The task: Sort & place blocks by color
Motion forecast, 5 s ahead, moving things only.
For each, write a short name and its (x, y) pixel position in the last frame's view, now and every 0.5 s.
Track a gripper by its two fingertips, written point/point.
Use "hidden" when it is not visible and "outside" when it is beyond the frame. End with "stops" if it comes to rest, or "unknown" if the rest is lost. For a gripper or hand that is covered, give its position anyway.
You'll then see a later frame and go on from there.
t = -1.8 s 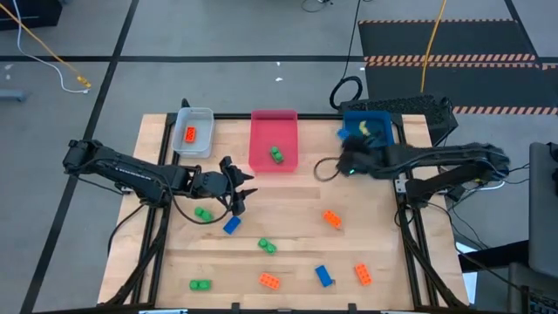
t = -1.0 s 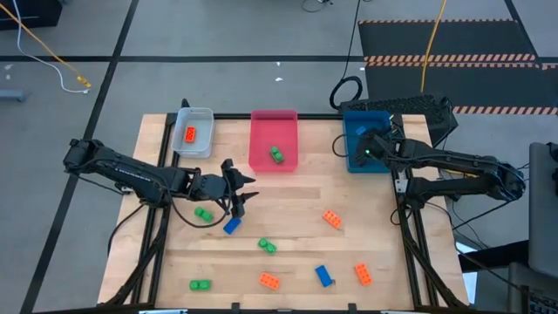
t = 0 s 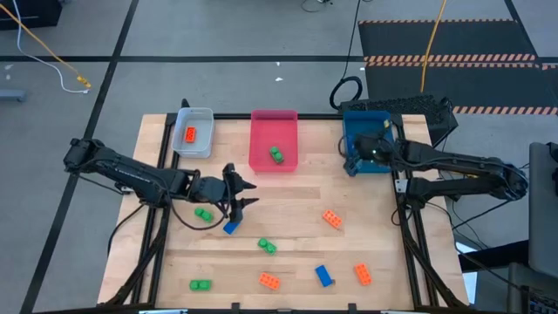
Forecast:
orange block: (332, 219) (332, 219) (332, 219) (332, 219) (332, 219) (332, 219) (332, 219) (323, 214) (304, 203) (294, 197) (294, 197)
robot's left gripper: (257, 188)/(259, 199) (247, 193)/(251, 203) (248, 190)/(251, 200) (247, 189)/(251, 199) (255, 190)/(257, 202) (259, 188)/(261, 200) (261, 182)/(263, 193) (262, 182)/(265, 193) (270, 189)/(270, 202) (276, 188)/(277, 203) (286, 189)/(288, 207)
robot's right gripper: (341, 153)/(351, 142) (330, 186)/(333, 172) (331, 195)/(333, 180) (328, 203)/(330, 187) (336, 219)/(337, 203) (332, 226)/(336, 212) (330, 223)/(335, 210) (329, 218)/(331, 211) (300, 201)/(301, 193) (292, 202)/(292, 193) (294, 202)/(294, 193)

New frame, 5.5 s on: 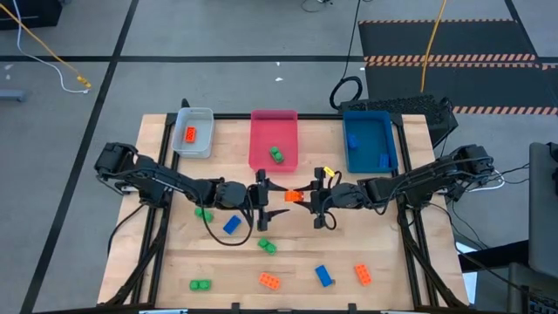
orange block: (294, 196) (294, 196) (294, 196) (294, 196) (294, 196) (294, 196) (282, 175) (267, 149) hidden hidden (202, 133)
robot's left gripper: (288, 192)/(289, 211) (289, 189)/(290, 207) (293, 188)/(295, 206) (293, 188)/(295, 206) (293, 188)/(295, 204) (293, 193)/(294, 203) (291, 185)/(293, 195) (274, 155)/(279, 164) (233, 110)/(241, 114) (205, 106)/(214, 109) (199, 110)/(210, 114)
robot's right gripper: (293, 199)/(294, 191) (293, 199)/(294, 191) (293, 199)/(293, 191) (293, 199)/(293, 191) (293, 199)/(294, 191) (293, 199)/(294, 191) (295, 194)/(298, 177) (297, 187)/(303, 170) stops

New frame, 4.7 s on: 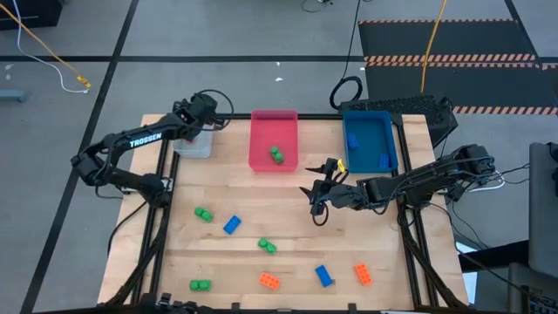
robot's left gripper: (200, 109)/(208, 111) (200, 111)/(213, 116) (224, 113)/(236, 119) (255, 157)/(258, 169) (266, 170)/(267, 184) (256, 196)/(256, 205) (246, 194)/(247, 202) (234, 201)/(237, 216) (202, 209)/(205, 226) (199, 205)/(196, 222) (204, 206)/(201, 223)
robot's right gripper: (300, 185)/(305, 168) (300, 185)/(305, 168) (300, 184)/(306, 167) (300, 187)/(305, 169) (303, 190)/(308, 173) (315, 199)/(319, 182) (317, 208)/(321, 191) (325, 207)/(328, 191) stops

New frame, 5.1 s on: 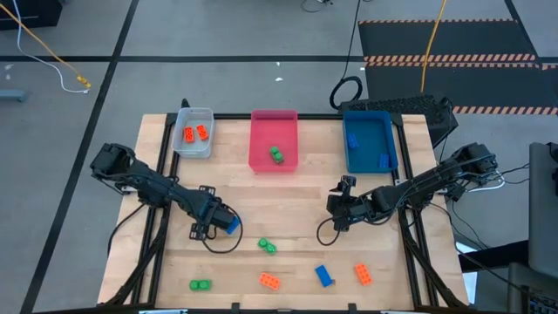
robot's left gripper: (206, 206)/(202, 223) (204, 210)/(201, 221) (220, 199)/(219, 206) (262, 144)/(264, 152) (266, 120)/(270, 126) (268, 117)/(272, 124) (266, 114)/(273, 127) (269, 131)/(275, 145) (279, 166)/(282, 178) (257, 180)/(260, 192) (244, 203)/(245, 215)
robot's right gripper: (326, 207)/(329, 191) (326, 208)/(329, 191) (324, 208)/(327, 191) (321, 207)/(324, 190) (321, 206)/(324, 189) (320, 206)/(324, 189) (318, 206)/(323, 189) (318, 206)/(323, 189) (319, 209)/(323, 192) (317, 211)/(320, 194) (310, 203)/(314, 185)

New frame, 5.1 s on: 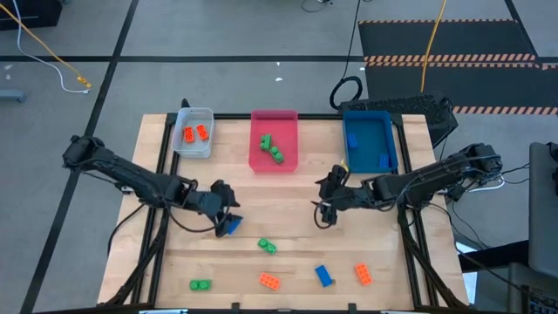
blue block: (232, 225) (232, 225) (232, 225) (232, 225) (232, 224) (233, 223) (244, 211) (268, 190) (276, 189) (284, 187) (290, 187)
robot's left gripper: (240, 206)/(242, 218) (226, 217)/(229, 226) (222, 224)/(225, 231) (221, 222)/(228, 235) (221, 219)/(231, 233) (224, 218)/(232, 228) (240, 213)/(243, 218) (263, 189)/(265, 196) (276, 187)/(278, 195) (284, 184)/(286, 193) (285, 185)/(286, 194)
robot's right gripper: (311, 200)/(315, 183) (311, 199)/(314, 181) (311, 197)/(314, 179) (315, 198)/(317, 181) (318, 199)/(319, 182) (317, 199)/(318, 182) (311, 196)/(314, 179) (299, 196)/(301, 177) (292, 197)/(292, 178) (290, 195)/(290, 176) (289, 192)/(290, 173)

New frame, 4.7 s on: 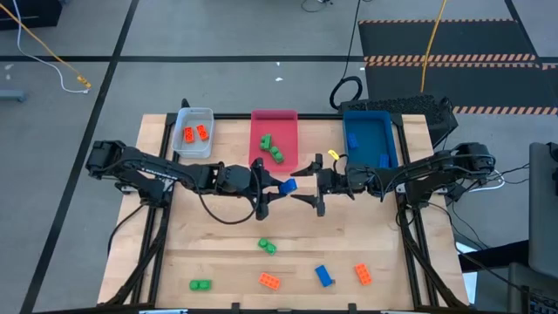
blue block: (288, 187) (291, 187) (293, 188) (294, 189) (299, 182) hidden hidden hidden hidden hidden hidden
robot's left gripper: (285, 185)/(286, 194) (289, 186)/(290, 195) (291, 187)/(292, 196) (291, 187)/(293, 196) (289, 182)/(290, 196) (279, 147)/(285, 166) (272, 150)/(277, 164) (272, 150)/(278, 163) (272, 150)/(278, 163) (271, 152)/(276, 164) (278, 165)/(281, 179)
robot's right gripper: (290, 195)/(290, 176) (289, 192)/(290, 173) (289, 192)/(289, 177) (289, 191)/(289, 179) (290, 189)/(291, 180) (316, 151)/(321, 145) (347, 144)/(353, 139) (357, 146)/(365, 142) (357, 148)/(372, 141) (335, 157)/(347, 144) (329, 201)/(330, 184)

